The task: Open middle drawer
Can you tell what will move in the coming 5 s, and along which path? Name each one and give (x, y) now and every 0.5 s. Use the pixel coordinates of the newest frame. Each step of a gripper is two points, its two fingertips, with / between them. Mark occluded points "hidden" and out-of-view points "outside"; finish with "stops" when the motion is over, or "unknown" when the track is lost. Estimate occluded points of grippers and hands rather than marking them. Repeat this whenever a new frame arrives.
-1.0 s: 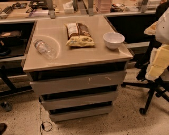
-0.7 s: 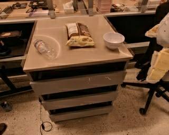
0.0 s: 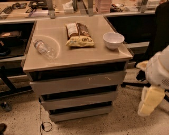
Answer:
robot gripper: (137, 66)/(142, 114) (129, 76)/(133, 121) (122, 86)/(124, 128) (116, 94)/(117, 132) (112, 95)/(112, 132) (108, 97)/(108, 131) (105, 98)/(103, 129) (102, 97)/(100, 126) (101, 96)/(98, 122) (99, 92)/(97, 116) (98, 91)/(97, 115)

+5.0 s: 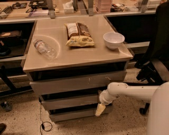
gray wooden drawer: (80, 99) (80, 99) (80, 101) (80, 103) (81, 106) (82, 108) (82, 108) (82, 109) (82, 112) (82, 114) (83, 117)
robot gripper: (98, 91)/(97, 115) (98, 92)/(97, 117) (98, 94)/(97, 120) (99, 97)/(98, 123) (100, 104)/(100, 130) (101, 110)/(103, 134) (101, 109)/(103, 134) (102, 112)/(105, 134) (104, 116)/(107, 134) (108, 120)/(111, 134) (111, 124)/(115, 134)

